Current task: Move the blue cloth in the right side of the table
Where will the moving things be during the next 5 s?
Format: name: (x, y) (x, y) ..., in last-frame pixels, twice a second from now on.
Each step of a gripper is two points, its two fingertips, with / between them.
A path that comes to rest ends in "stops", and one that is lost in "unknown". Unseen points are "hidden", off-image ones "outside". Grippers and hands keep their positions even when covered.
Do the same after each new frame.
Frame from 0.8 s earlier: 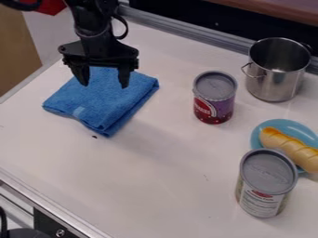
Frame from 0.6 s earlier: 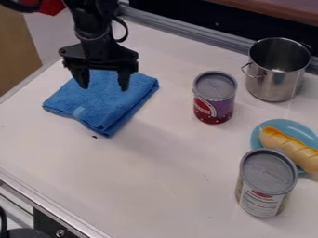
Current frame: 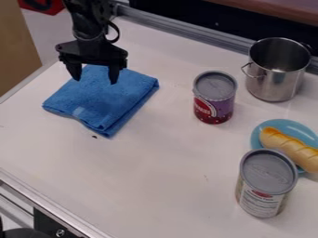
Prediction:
blue cloth: (101, 96) (101, 96) (101, 96) (101, 96) (101, 96) (105, 113) (107, 134) (118, 151) (135, 171) (142, 176) (142, 172)
black robot gripper: (77, 80)/(113, 84) (83, 81)/(108, 85) (84, 86)/(103, 89) (86, 92)/(98, 94) (87, 97)/(92, 98) (91, 113)/(96, 114) (92, 134)/(98, 135) (103, 153)/(108, 154) (119, 171)/(125, 172) (127, 180)/(133, 181) (131, 183)/(137, 182)

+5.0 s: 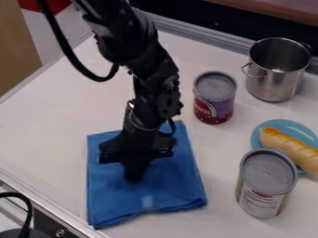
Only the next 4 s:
blue cloth: (142, 172) (138, 175) (142, 190) (154, 198) (158, 193) (155, 188) (154, 184) stops
black robot gripper: (131, 183)/(137, 182) (135, 187)/(140, 183) (142, 206)/(147, 201) (149, 212)/(153, 206) (153, 205)/(157, 200) (152, 201)/(156, 195) (145, 192)/(159, 179) (141, 180)/(164, 158) (134, 160)/(165, 135)

